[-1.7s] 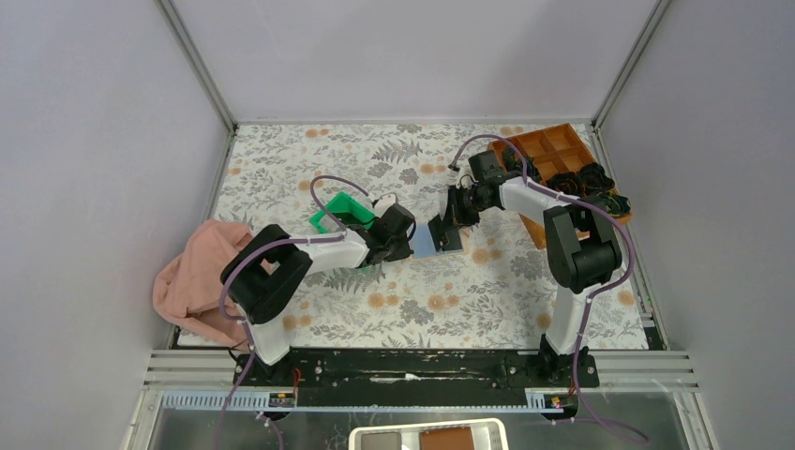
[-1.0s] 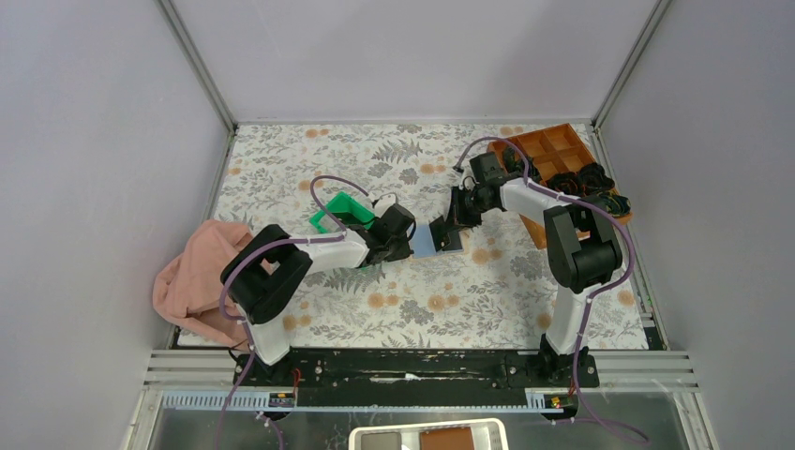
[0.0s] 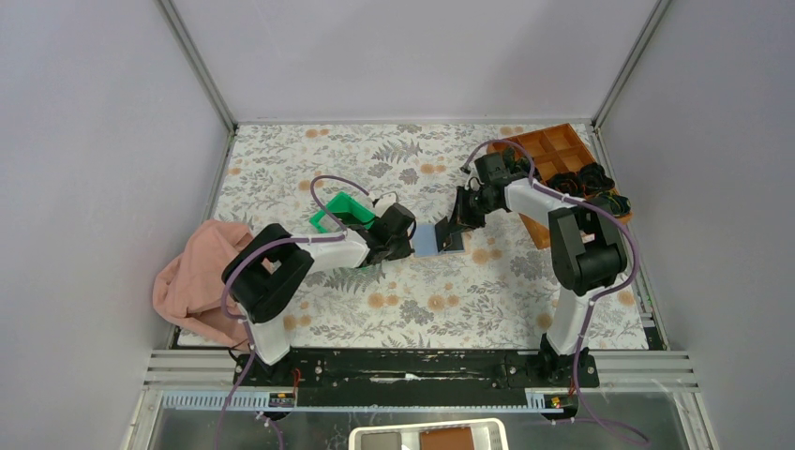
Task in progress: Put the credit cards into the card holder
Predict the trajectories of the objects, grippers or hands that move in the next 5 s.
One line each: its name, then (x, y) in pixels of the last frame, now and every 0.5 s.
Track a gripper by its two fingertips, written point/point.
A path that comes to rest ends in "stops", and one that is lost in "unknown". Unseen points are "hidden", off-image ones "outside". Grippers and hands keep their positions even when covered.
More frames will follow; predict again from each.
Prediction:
black credit card: (441, 234) (441, 234) (441, 234) (441, 236) (440, 236) (441, 233) (455, 223) (465, 219) stops
robot's right gripper: (447, 232)/(447, 232) (447, 231)/(447, 231) (445, 232)/(445, 232) (446, 236)/(446, 236) (446, 236)/(446, 236) (442, 233)/(442, 233) (462, 214)/(462, 214) (470, 218)/(470, 218) stops

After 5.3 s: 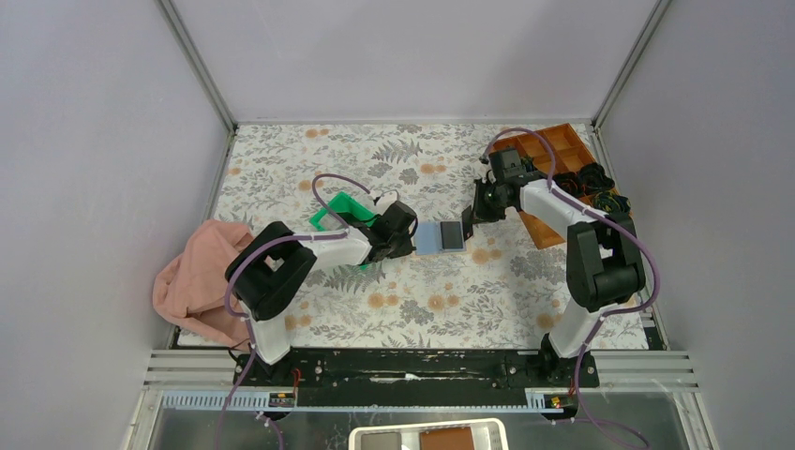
black credit card: (467, 224) (467, 225) (468, 225) (469, 226) (468, 225) (465, 222) (460, 215) (444, 217) (442, 221) (449, 225) (439, 228)
robot's right gripper: (471, 221)/(471, 221) (469, 223)/(469, 223) (472, 223)/(472, 223) (473, 224)/(473, 224) (472, 225)/(472, 225) (470, 221)/(470, 221) (464, 214)/(464, 214) (446, 217)/(446, 217) (446, 219)/(446, 219) (454, 224)/(454, 224) (444, 227)/(444, 227)

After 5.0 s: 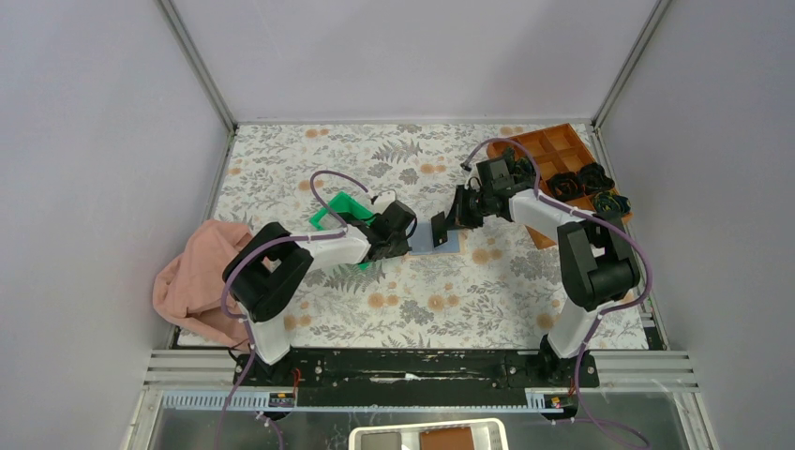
black credit card: (439, 229) (438, 230) (438, 232) (437, 234) (436, 236) (436, 236) (435, 236) (434, 236) (428, 237) stops
robot's right gripper: (443, 227)/(443, 227) (445, 229)/(445, 229) (443, 231)/(443, 231) (442, 233)/(442, 233) (441, 235)/(441, 235) (441, 235)/(441, 235) (441, 236)/(441, 236) (440, 236)/(440, 236) (432, 237)/(432, 237) stops

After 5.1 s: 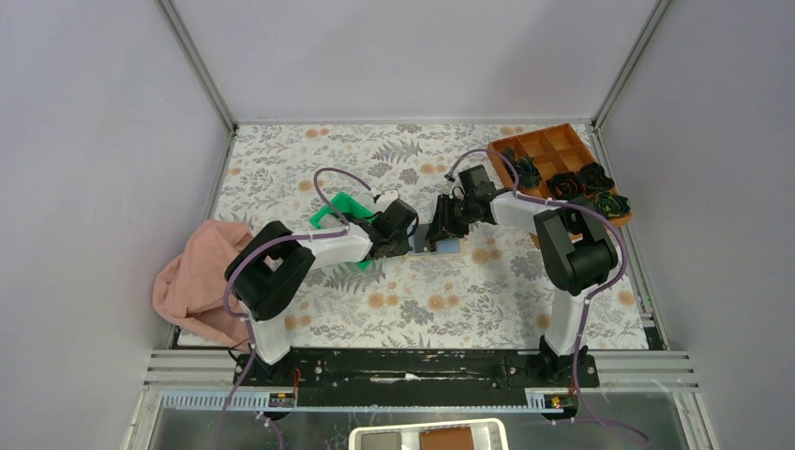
robot's left gripper: (401, 247)/(401, 247) (401, 247)/(401, 247) (402, 247)/(402, 247) (402, 247)/(402, 247) (399, 246)/(401, 246) (374, 238)/(395, 233) (330, 241)/(356, 228) (318, 245)/(345, 232) stops
robot's right gripper: (427, 237)/(434, 238) (435, 236)/(435, 236) (434, 236)/(434, 236) (431, 238)/(431, 238) (431, 225)/(434, 226) (417, 204)/(424, 202) (350, 204)/(358, 199) (341, 217)/(349, 212) (338, 222)/(347, 217) (336, 223)/(343, 220) (332, 226)/(338, 222)

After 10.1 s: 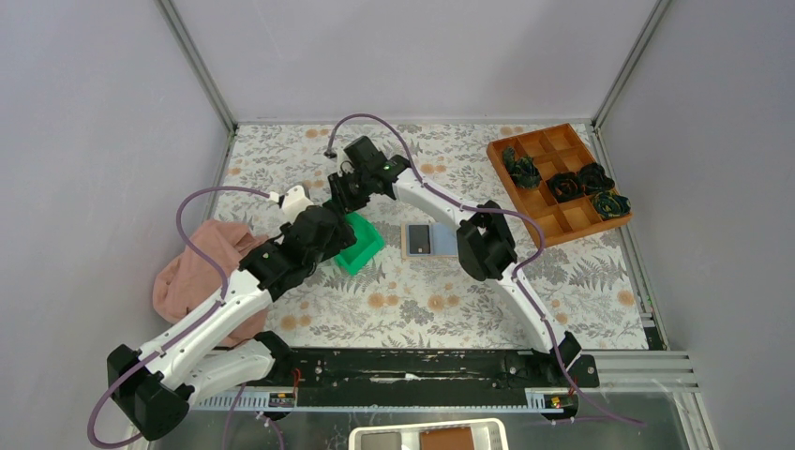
robot's left gripper: (324, 242)/(351, 229) (323, 241)/(350, 228) (324, 241)/(350, 228) (326, 241)/(352, 229) (324, 246)/(350, 233) (309, 258)/(325, 245) (319, 254)/(328, 247) (325, 251)/(327, 249) (326, 250)/(329, 248) (330, 249)/(332, 247) (333, 250)/(335, 248)

